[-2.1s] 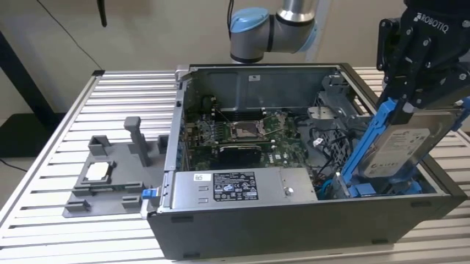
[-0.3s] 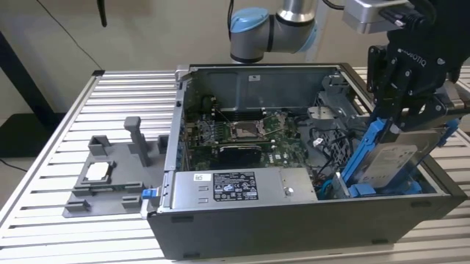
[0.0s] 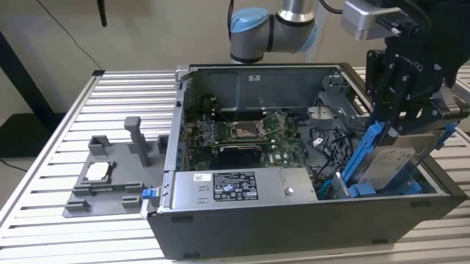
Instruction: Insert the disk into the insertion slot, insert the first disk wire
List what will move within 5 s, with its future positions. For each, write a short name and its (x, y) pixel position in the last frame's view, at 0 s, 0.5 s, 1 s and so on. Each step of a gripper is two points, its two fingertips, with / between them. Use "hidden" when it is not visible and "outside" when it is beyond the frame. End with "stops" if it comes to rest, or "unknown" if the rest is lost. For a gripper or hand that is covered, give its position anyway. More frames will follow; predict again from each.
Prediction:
gripper: (374, 131)/(383, 143) (372, 136)/(380, 147) (369, 140)/(377, 151) (369, 138)/(378, 150) (375, 130)/(384, 142) (373, 129)/(382, 140) (366, 133)/(374, 145) (364, 137)/(372, 149) (365, 132)/(376, 148) (370, 133)/(383, 150) (370, 134)/(386, 157)

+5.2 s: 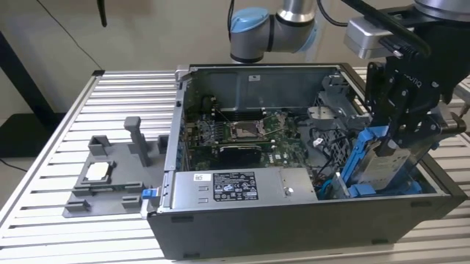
hard disk in blue caddy: (383, 165) (384, 165) (385, 165) (385, 165) (385, 165) (385, 165) (384, 166) (382, 169) (379, 174) (377, 178) (375, 182)
gripper: (371, 137)/(385, 156) (376, 141)/(384, 153) (379, 141)/(391, 157) (378, 138)/(392, 158) (380, 140)/(390, 154) (381, 137)/(392, 151) (380, 142)/(388, 154) (378, 145)/(385, 157) (375, 149)/(383, 161) (373, 154)/(381, 165) (372, 158)/(380, 170)

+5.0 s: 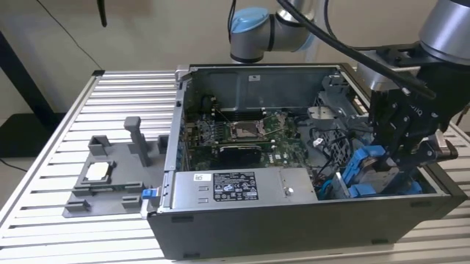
hard disk in blue caddy: (375, 182) (373, 186) (371, 189) (369, 193) (366, 197) stops
gripper: (372, 158)/(380, 170) (372, 162)/(379, 174) (371, 167)/(378, 178) (370, 171)/(377, 183) (369, 174)/(376, 185) (370, 168)/(379, 182) (374, 161)/(383, 176) (371, 163)/(381, 178) (368, 162)/(381, 184) (364, 162)/(376, 184) (358, 156)/(369, 178)

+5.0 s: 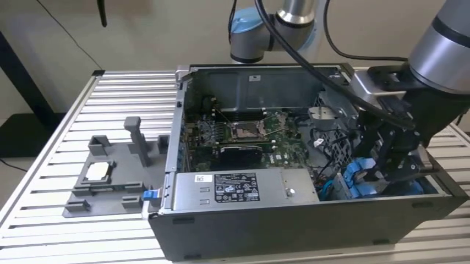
gripper: (358, 156)/(369, 178) (355, 152)/(365, 174) (358, 152)/(366, 171) (361, 150)/(368, 164) (363, 146)/(369, 160) (365, 142)/(372, 156) (370, 138)/(377, 152) (377, 135)/(384, 149) (385, 133)/(392, 147) (387, 135)/(394, 148) (386, 142)/(389, 147)

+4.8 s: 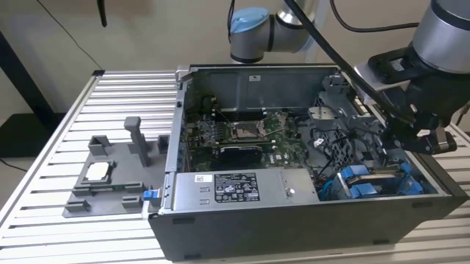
gripper: (386, 139)/(391, 148) (385, 143)/(388, 148) (390, 144)/(393, 149) (394, 146)/(396, 151) (396, 146)/(398, 151) (396, 149)/(398, 154) (395, 151)/(397, 156) (394, 152)/(397, 156) (394, 153)/(396, 158) (393, 156)/(396, 161) (393, 160)/(396, 164)

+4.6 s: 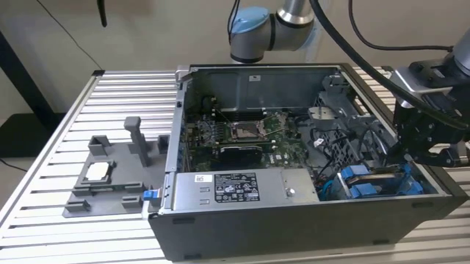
gripper: (393, 157)/(396, 162) (393, 160)/(396, 165) (390, 159)/(393, 164) (389, 160)/(392, 165) (389, 161)/(392, 166) (388, 163)/(391, 168) (387, 166)/(389, 171) (385, 169)/(388, 174) (384, 170)/(387, 175) (388, 161)/(393, 170) (392, 154)/(398, 163)

